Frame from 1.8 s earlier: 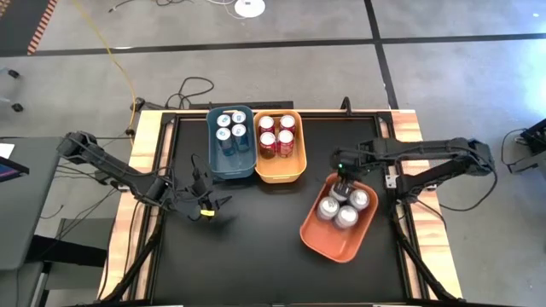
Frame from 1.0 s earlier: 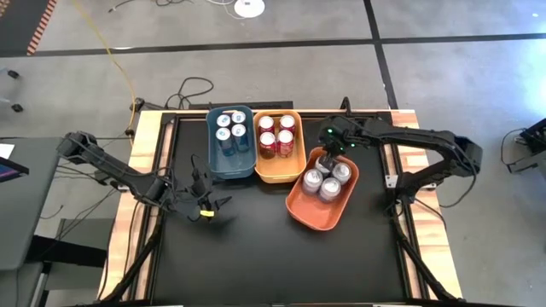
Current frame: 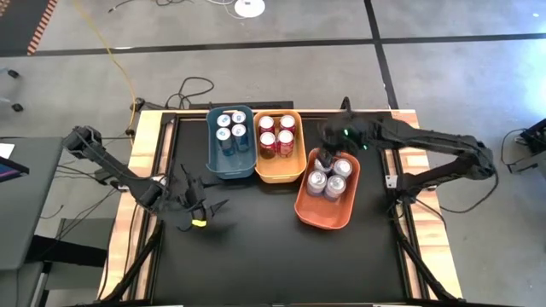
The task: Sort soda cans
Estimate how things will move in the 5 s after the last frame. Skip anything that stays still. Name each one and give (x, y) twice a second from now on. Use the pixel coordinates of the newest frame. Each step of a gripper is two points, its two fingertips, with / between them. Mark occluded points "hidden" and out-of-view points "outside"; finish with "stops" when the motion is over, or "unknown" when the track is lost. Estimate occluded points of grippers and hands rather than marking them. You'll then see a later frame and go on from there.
orange bin with silver cans: (328, 188) (328, 188) (328, 188) (327, 186) (328, 177) (330, 164) (332, 156) (331, 148) stops
right gripper: (322, 168)/(324, 157) (309, 195)/(314, 188) (319, 228)/(325, 224) (328, 239)/(333, 237) (331, 219)/(336, 217) (332, 205)/(336, 202) (333, 196)/(337, 193) (332, 191)/(336, 189) (336, 187)/(340, 184) (341, 183)/(344, 180) (343, 176)/(345, 172)

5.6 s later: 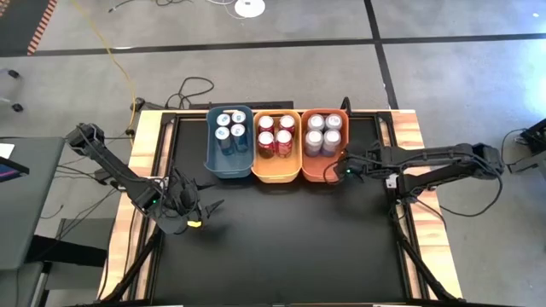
left gripper: (224, 200)/(216, 183) (224, 199)/(215, 182) (224, 191)/(216, 177) (220, 182)/(218, 179) (213, 182)/(210, 179) (209, 181)/(207, 179) stops
right gripper: (346, 165)/(346, 160) (348, 162)/(350, 154) (313, 181)/(316, 177) (299, 196)/(300, 194) (314, 193)/(315, 191) (321, 189)/(323, 187) (328, 186)/(330, 184) (339, 183)/(340, 181) (346, 181)/(347, 179) (350, 181)/(351, 179) (354, 181)/(355, 179)

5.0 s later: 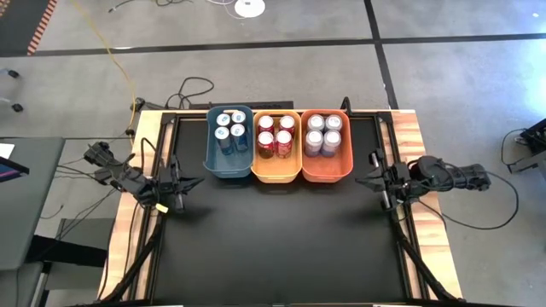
right gripper: (354, 181)/(355, 179) (351, 180)/(352, 178) (346, 183)/(347, 182) (344, 185)/(345, 183) (341, 181)/(342, 179) (341, 181)/(342, 179) (343, 181)/(344, 179) (342, 182)/(343, 181) stops

